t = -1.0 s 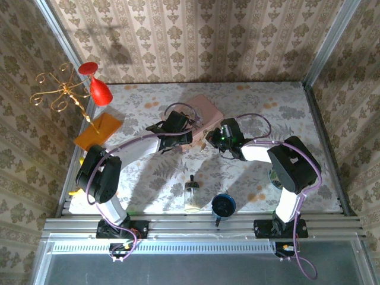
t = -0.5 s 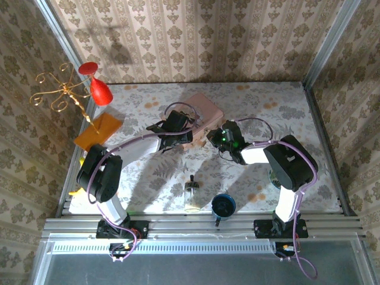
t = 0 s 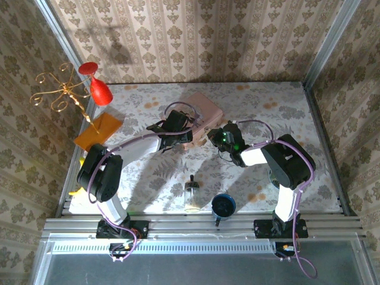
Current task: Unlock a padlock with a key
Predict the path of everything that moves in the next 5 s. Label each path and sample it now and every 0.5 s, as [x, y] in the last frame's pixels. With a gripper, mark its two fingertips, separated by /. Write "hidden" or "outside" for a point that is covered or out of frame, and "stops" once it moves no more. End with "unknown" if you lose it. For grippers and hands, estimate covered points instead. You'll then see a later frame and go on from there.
brass padlock with key: [206, 136] [213, 132] [221, 130] [224, 134] [226, 140] [228, 145] [231, 150] stops
robot's left gripper: [172, 137]/[187, 135] [172, 137]/[187, 135] [172, 137]/[187, 135] [168, 137]/[182, 134] [166, 138]/[181, 134] [166, 138]/[180, 134] [165, 138]/[180, 134] [163, 138]/[179, 134] [157, 142]/[176, 135] [163, 137]/[179, 129] [166, 130]/[181, 123]
robot's right gripper: [210, 131]/[210, 131] [216, 126]/[216, 126] [222, 125]/[222, 125] [231, 137]/[231, 137] [233, 142]/[234, 142] [227, 141]/[227, 141] [232, 144]/[233, 145] [233, 139]/[242, 142] [222, 105]/[236, 108] [210, 106]/[222, 108] [211, 115]/[219, 116]

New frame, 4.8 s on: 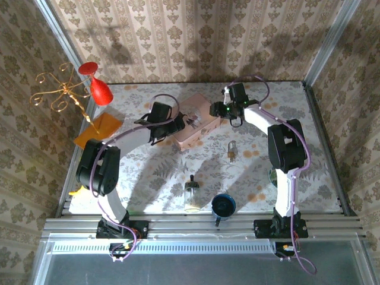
robot's left gripper: [166, 131]/[181, 124] [169, 125]/[184, 119] [173, 120]/[189, 115] [163, 116]/[181, 110] [132, 134]/[153, 130] [98, 146]/[120, 139] [106, 137]/[128, 134] [109, 137]/[131, 135] [115, 132]/[135, 132] [116, 135]/[136, 135] [116, 135]/[137, 135]
robot's right gripper: [210, 110]/[219, 111] [215, 122]/[223, 124] [216, 125]/[226, 128] [224, 120]/[240, 123] [257, 127]/[279, 135] [268, 137]/[289, 144] [269, 130]/[291, 136] [268, 127]/[290, 132] [265, 130]/[286, 134] [256, 128]/[276, 128] [253, 130]/[274, 129]

